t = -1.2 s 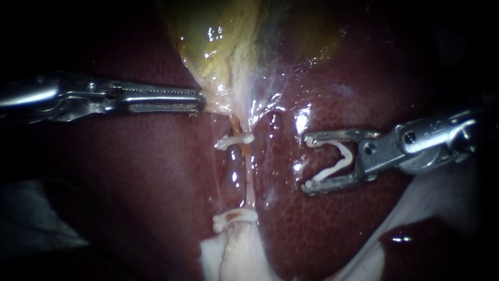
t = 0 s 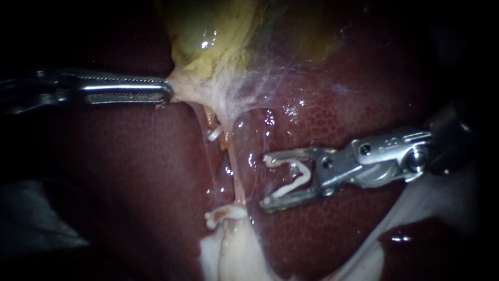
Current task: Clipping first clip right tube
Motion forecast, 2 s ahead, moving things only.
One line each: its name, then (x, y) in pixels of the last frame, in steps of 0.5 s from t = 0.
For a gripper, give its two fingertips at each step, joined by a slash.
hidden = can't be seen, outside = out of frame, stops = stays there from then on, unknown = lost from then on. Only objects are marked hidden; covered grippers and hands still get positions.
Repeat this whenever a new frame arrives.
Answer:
white surgical clip: (289, 179) (257, 188) (240, 201) (237, 213) (238, 221)
right gripper: (264, 158)/(261, 205) (234, 171)/(225, 215) (216, 187)/(213, 227) (209, 205)/(214, 238) (207, 216)/(213, 244)

